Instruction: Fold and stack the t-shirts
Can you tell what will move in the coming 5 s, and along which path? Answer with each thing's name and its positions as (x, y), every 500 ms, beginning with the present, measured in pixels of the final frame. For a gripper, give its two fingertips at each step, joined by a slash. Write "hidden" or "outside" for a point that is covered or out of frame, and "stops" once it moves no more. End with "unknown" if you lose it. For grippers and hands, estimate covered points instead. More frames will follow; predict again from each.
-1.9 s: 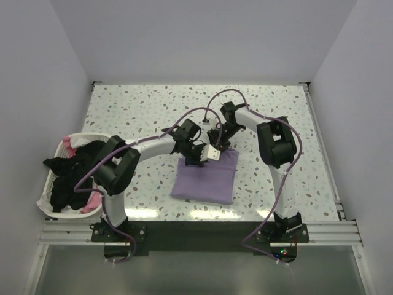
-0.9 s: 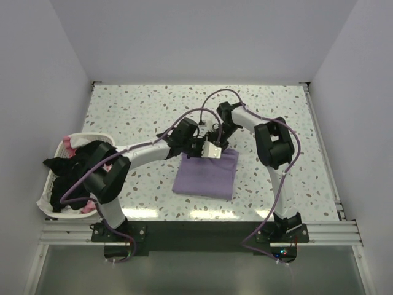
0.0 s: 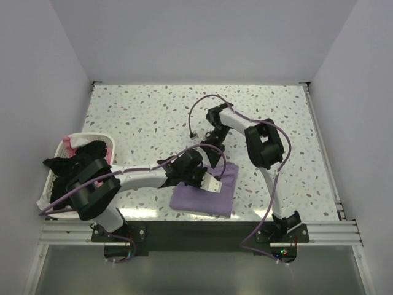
robot's left gripper: (203, 177)/(203, 177) (209, 165)/(209, 165) (208, 157)/(208, 157) (210, 154)/(210, 156) (194, 146)/(194, 155) (187, 140)/(189, 148) (189, 145)/(190, 153) (193, 149)/(194, 156) (193, 151)/(193, 153) stops
robot's right gripper: (213, 168)/(213, 167) (213, 171)/(213, 171) (213, 172)/(213, 171) (213, 171)/(213, 171) (225, 146)/(228, 140) (232, 162)/(236, 155) (233, 171)/(237, 164) (232, 172)/(236, 166) (234, 166)/(237, 162) (235, 167)/(238, 162) (236, 166)/(237, 166)

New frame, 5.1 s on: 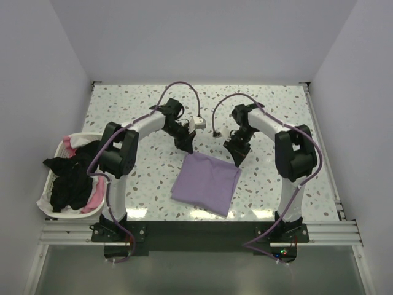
folded purple t-shirt: (206, 183) (204, 179) (204, 178) (204, 178) (204, 178) (204, 177) (208, 173) (209, 166) stops
robot's left gripper: (193, 152)/(193, 152) (188, 147)/(188, 147) (186, 148)/(186, 148) (187, 148)/(187, 148) (187, 148)/(187, 148) (187, 148)/(187, 148) (187, 145)/(187, 145) (188, 141)/(188, 141) (177, 119)/(187, 133) (199, 176)/(204, 182) (194, 184)/(199, 183)
robot's right gripper: (237, 166)/(237, 166) (245, 163)/(245, 163) (234, 157)/(237, 153) (231, 160)/(234, 157) (232, 161)/(233, 159) (233, 157)/(233, 157) (242, 157)/(242, 157) (240, 150)/(240, 150) (231, 139)/(244, 129) (210, 176)/(220, 176) (211, 182)/(220, 187)

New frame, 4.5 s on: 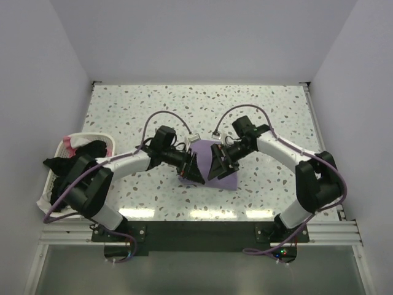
folded purple t-shirt: (210, 163) (210, 163) (210, 164) (208, 167) (187, 140) (140, 113) (129, 111) (125, 108) stops
robot's left gripper: (200, 177)/(204, 182) (193, 183)/(198, 182) (182, 168)/(191, 172) (202, 152)/(215, 166) (174, 135)/(188, 145) (120, 107)/(135, 116) (108, 106)/(124, 115) (109, 106)/(126, 112) (104, 89)/(122, 97) (114, 121)/(129, 127) (119, 130)/(134, 134)
robot's right gripper: (209, 178)/(218, 178) (212, 181)/(221, 187) (220, 170)/(228, 170) (232, 152)/(245, 147) (239, 148)/(253, 145) (242, 142)/(256, 139) (242, 143)/(256, 141) (242, 144)/(255, 142) (242, 147)/(255, 145) (241, 152)/(254, 150) (241, 152)/(254, 150)

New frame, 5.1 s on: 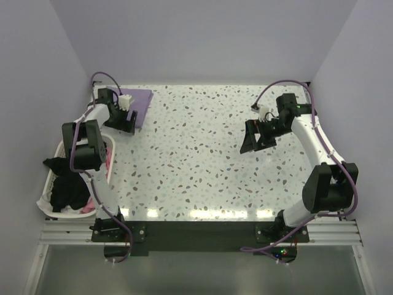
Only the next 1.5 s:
robot's left gripper: (119, 128)/(134, 132) (124, 125)/(139, 127) (126, 128)/(143, 131) (133, 105)/(152, 116)
robot's right gripper: (241, 152)/(254, 150) (241, 151)/(254, 150) (241, 147)/(254, 145) (247, 146)/(263, 140)

